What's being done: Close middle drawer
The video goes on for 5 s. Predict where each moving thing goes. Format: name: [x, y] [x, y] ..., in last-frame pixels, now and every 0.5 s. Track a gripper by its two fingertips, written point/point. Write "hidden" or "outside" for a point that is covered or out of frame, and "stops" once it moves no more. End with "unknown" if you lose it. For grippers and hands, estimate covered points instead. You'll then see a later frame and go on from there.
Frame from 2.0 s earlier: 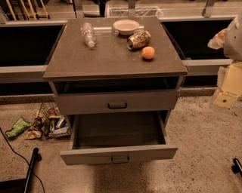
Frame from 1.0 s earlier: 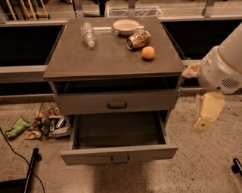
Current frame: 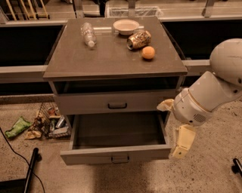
robot gripper: [157, 108]/[175, 158] [152, 120]/[170, 168] [147, 132]/[165, 179] [146, 139]/[165, 183] [144, 146]/[164, 187] [145, 153]/[162, 187] [148, 164]/[157, 180] [154, 165]/[158, 171] [156, 165]/[159, 168] [156, 165]/[159, 168] [156, 162]/[159, 165]

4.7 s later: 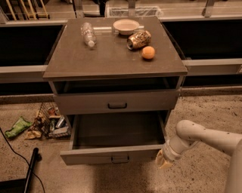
gray drawer with black handle: [119, 139] [119, 137] [119, 135] [119, 135] [119, 132] [118, 129] [118, 129] [118, 128] [118, 127] stops
robot gripper: [157, 164]/[160, 168] [156, 160]/[159, 164] [157, 159]/[160, 163] [157, 159]/[160, 163] [155, 151]/[164, 170] [152, 142]/[166, 175] [150, 140]/[162, 168] [153, 142]/[158, 155] [156, 142]/[158, 145] stops

